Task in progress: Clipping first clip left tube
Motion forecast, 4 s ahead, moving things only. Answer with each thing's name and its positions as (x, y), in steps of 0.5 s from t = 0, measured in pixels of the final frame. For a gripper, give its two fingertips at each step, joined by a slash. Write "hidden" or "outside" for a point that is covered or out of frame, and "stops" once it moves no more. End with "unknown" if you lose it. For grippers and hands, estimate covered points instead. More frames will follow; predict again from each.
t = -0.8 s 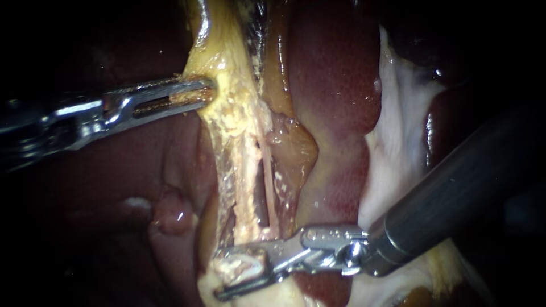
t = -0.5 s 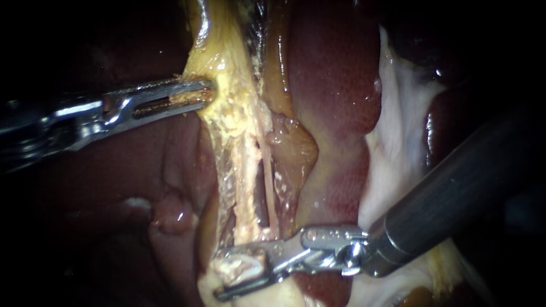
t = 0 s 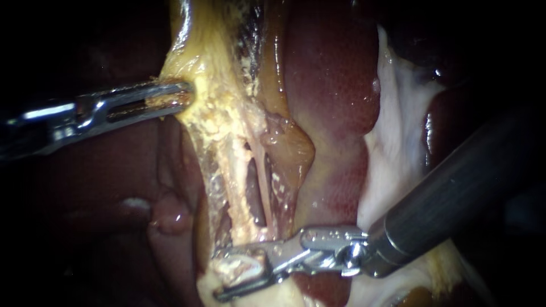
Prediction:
white surgical clip: (240, 271) (254, 256) (277, 229) (266, 220) (253, 218) (242, 229) (231, 243) (221, 243) (218, 238)
yellow gallbladder with tubes: (219, 96) (212, 96) stops
left gripper: (191, 86)/(189, 104) (179, 85)/(176, 104) (173, 84)/(169, 103) (173, 85)/(170, 104) (174, 86)/(171, 105) stops
right gripper: (215, 254)/(215, 297) (230, 237)/(228, 282) (252, 210)/(251, 255) (243, 202)/(241, 247) (232, 201)/(228, 245) (219, 211)/(217, 258) (205, 224)/(205, 271) (192, 231)/(195, 265) (190, 235)/(191, 250)

